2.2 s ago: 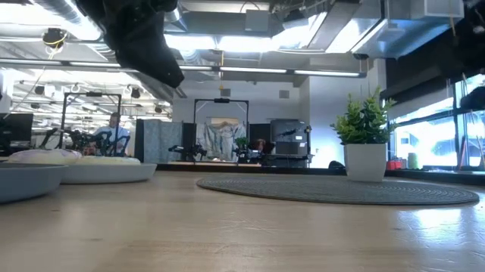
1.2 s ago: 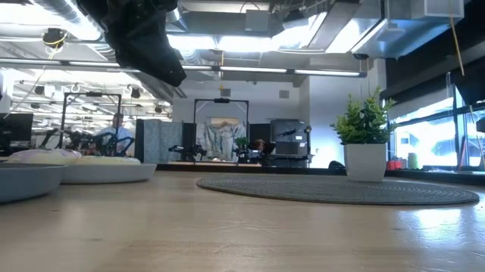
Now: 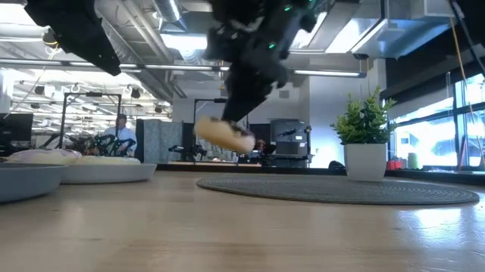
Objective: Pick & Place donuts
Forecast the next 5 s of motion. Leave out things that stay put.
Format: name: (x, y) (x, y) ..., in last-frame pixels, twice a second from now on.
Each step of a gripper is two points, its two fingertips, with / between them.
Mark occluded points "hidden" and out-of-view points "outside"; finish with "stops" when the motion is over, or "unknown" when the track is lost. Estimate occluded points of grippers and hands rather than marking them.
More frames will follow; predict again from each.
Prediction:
chocolate-frosted donut: (224, 135) (219, 156) (214, 171) (213, 173) (213, 173) (213, 173) (212, 159) (197, 120) (110, 105) (88, 124) (84, 142)
robot's left gripper: (120, 74)/(118, 67) (129, 69)/(129, 64) (130, 68)/(131, 62) (134, 68)/(134, 62) (198, 93)/(198, 92) (219, 158)/(219, 162) (216, 173)/(215, 176) (211, 119)/(211, 119) (116, 92)/(116, 91) (96, 123)/(97, 123) (98, 140)/(99, 140)
robot's right gripper: (227, 126)/(227, 126) (215, 161)/(215, 161) (215, 162)/(215, 161) (245, 130)/(245, 131) (300, 74)/(302, 79) (322, 62)/(323, 68) stops

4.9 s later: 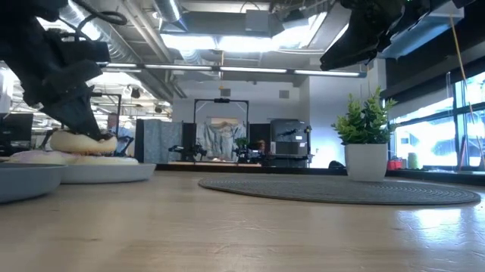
robot's left gripper: (98, 138)/(99, 138) (97, 142)/(99, 142) (98, 134)/(103, 135) (99, 123)/(103, 124) (143, 75)/(149, 71) (210, 7)/outside (158, 24)/(156, 12) (129, 18)/(123, 6) (119, 29)/(112, 18) (126, 43)/(120, 32) (132, 66)/(128, 57)
robot's right gripper: (322, 62)/(322, 68) (322, 62)/(322, 68) (322, 62)/(322, 68) (322, 62)/(322, 68) (339, 81)/(335, 89) (359, 37)/(349, 52) (381, 42)/(368, 56) (401, 31)/(386, 46) (402, 39)/(389, 52) (405, 44)/(391, 57) (420, 43)/(401, 57)

